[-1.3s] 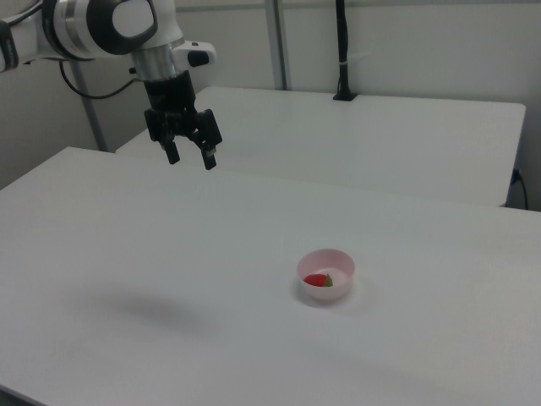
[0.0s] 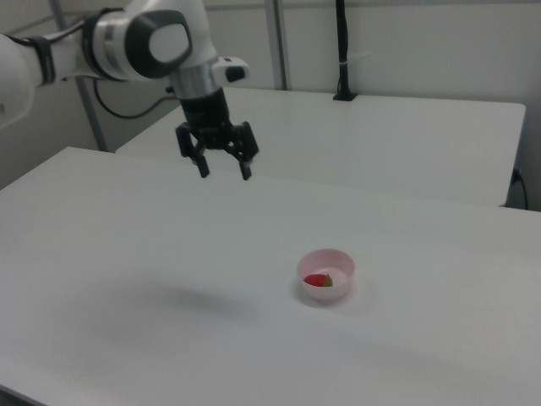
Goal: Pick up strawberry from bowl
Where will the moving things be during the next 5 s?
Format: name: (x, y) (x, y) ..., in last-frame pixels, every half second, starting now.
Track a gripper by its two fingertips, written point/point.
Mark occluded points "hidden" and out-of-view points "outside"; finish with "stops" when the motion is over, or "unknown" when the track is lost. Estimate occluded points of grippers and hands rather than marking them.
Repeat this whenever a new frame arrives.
gripper: (248, 178)/(209, 176) (287, 203)/(247, 201) (317, 225)/(274, 227) (329, 244)/(296, 248) (337, 262)/(308, 266) (340, 277)/(311, 282) (343, 280)/(316, 285) (343, 283)/(315, 288) (341, 284)/(317, 286) (340, 272)/(316, 273) (341, 276)/(314, 277)

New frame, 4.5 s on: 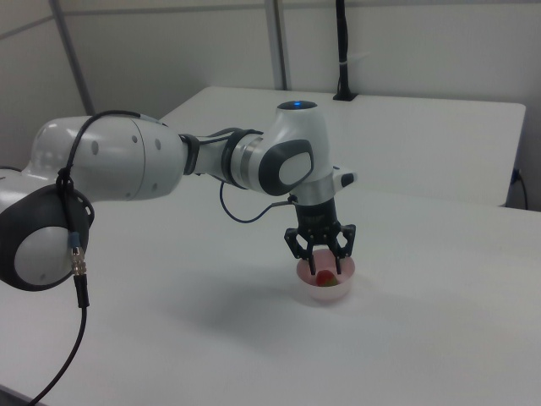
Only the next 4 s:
red strawberry: (326, 278) (327, 277) (329, 276) (330, 274) (334, 264) (347, 278) (367, 312) (388, 346) (398, 364)
gripper: (340, 272)/(316, 274) (341, 275)/(314, 276) (342, 282)/(316, 283) (341, 281)/(324, 281) (337, 258)/(320, 259) (374, 283)/(355, 282) (420, 344)/(398, 340) (431, 305)/(380, 297) (318, 205)/(280, 200)

